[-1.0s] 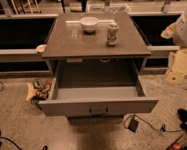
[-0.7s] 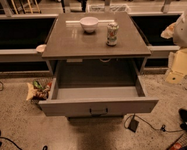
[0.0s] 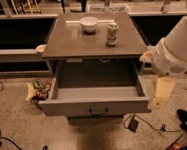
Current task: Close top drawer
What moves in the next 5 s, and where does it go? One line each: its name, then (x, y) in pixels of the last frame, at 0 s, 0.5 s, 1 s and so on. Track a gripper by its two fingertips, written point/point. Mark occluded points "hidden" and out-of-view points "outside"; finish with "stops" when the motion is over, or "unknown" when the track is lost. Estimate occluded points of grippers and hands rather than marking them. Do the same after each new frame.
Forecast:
robot gripper with yellow fingers: (140, 59)/(151, 107) (129, 79)/(143, 125) (125, 85)/(138, 129) (119, 96)/(129, 132) (114, 114)/(118, 129) (116, 123)/(117, 125) (116, 123)/(118, 126) (118, 122)/(120, 124) (122, 117)/(124, 120) (125, 112)/(127, 117) (126, 108)/(130, 119)

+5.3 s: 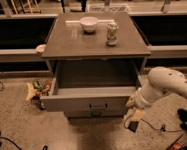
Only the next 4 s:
grey drawer with black handle: (98, 83) (97, 80) (97, 76) (97, 76) (97, 75) (97, 73) (97, 72) (96, 70) (96, 67)
robot gripper with yellow fingers: (127, 106)/(132, 120) (127, 99)/(132, 118) (127, 92)/(133, 116) (128, 93)/(132, 106) (129, 94)/(131, 96) (129, 92)/(131, 94) (129, 90)/(131, 92) (129, 86)/(131, 94) (129, 78)/(136, 99)

